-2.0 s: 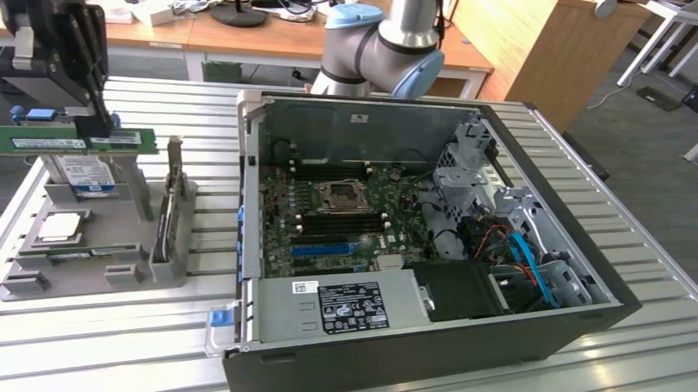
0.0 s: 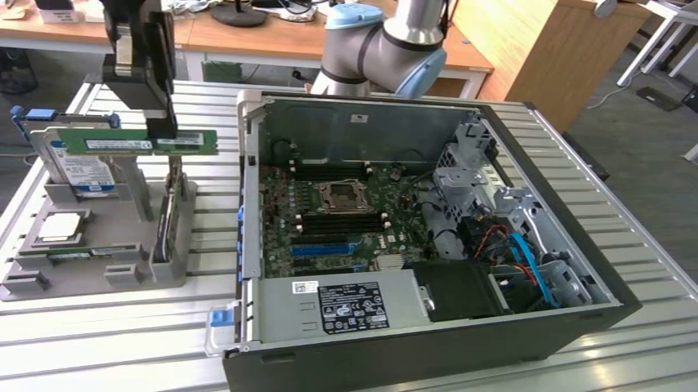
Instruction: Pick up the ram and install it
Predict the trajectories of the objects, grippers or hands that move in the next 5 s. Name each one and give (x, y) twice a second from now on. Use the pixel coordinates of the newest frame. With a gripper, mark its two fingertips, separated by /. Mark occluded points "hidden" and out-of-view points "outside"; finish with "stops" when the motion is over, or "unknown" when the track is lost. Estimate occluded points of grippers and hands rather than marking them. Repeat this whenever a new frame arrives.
green RAM stick: (140, 142) (160, 142) (180, 142) (199, 143) (219, 143) (239, 144) (255, 144) (271, 144) (288, 145) (303, 145) (317, 145)
robot gripper: (162, 138)/(166, 134) (183, 139)/(185, 134) (203, 139)/(205, 135) (222, 140)/(224, 135) (242, 140)/(244, 136) (262, 140)/(263, 136) (278, 140)/(279, 136) (294, 141)/(295, 136) (312, 141)/(312, 137) (327, 142)/(327, 137) (341, 142)/(340, 137)

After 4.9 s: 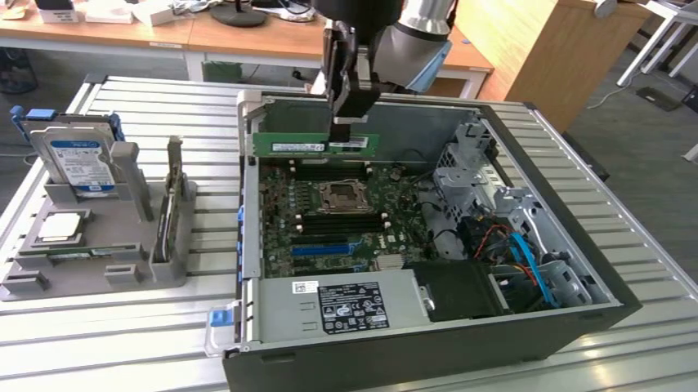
green RAM stick: (315, 145) (325, 145) (338, 146) (353, 146) (364, 147) (365, 147) (365, 145) (363, 139) stops
robot gripper: (339, 142)/(338, 137) (349, 142)/(348, 138) (363, 143)/(361, 138) (378, 143)/(376, 139) (389, 144)/(387, 139) (390, 143)/(388, 139) (389, 142)/(387, 137) (387, 137)/(385, 132) (386, 134)/(383, 129) stops

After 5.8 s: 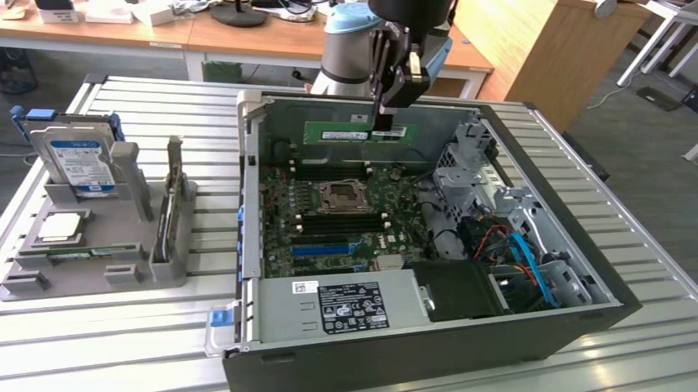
green RAM stick: (360, 134) (361, 134) (366, 134) (375, 135) (376, 136) (376, 137) (375, 137) (374, 138) (374, 137) stops
robot gripper: (382, 131)/(380, 127) (384, 131)/(381, 127) (389, 132)/(386, 128) (397, 132)/(395, 128) (399, 132)/(397, 129) (398, 133)/(396, 130) (398, 134)/(396, 131) (396, 136)/(394, 131) stops

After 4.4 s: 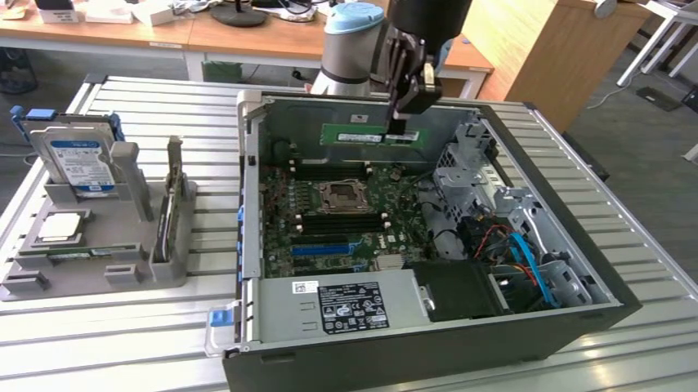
green RAM stick: (373, 136) (372, 133) (372, 132) (371, 133) (370, 136) (369, 139) (369, 142) (369, 142) (369, 142) (368, 145) (366, 150)
robot gripper: (395, 134)/(393, 131) (393, 132)/(391, 128) (392, 131)/(390, 127) (392, 132)/(389, 127) (391, 134)/(389, 130) (390, 137)/(388, 133) (389, 139)/(387, 136) (389, 139)/(387, 136) (389, 139)/(387, 136) (388, 143)/(386, 140) (387, 148)/(385, 145)

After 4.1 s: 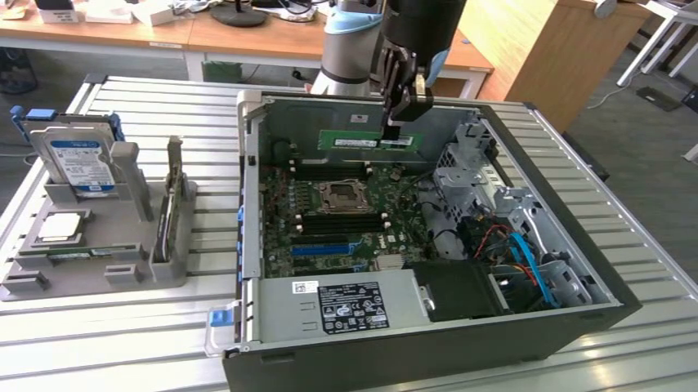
green RAM stick: (369, 142) (367, 146) (366, 151) (365, 156) (363, 161) (362, 166) (361, 171) (361, 176) (359, 181) (357, 185) (356, 189)
robot gripper: (389, 139)/(387, 136) (388, 144)/(386, 141) (386, 149)/(385, 146) (385, 154)/(383, 151) (383, 159)/(382, 156) (382, 164)/(381, 161) (380, 169)/(379, 166) (379, 174)/(378, 170) (378, 178)/(377, 175) (376, 183)/(375, 180) (374, 188)/(373, 185)

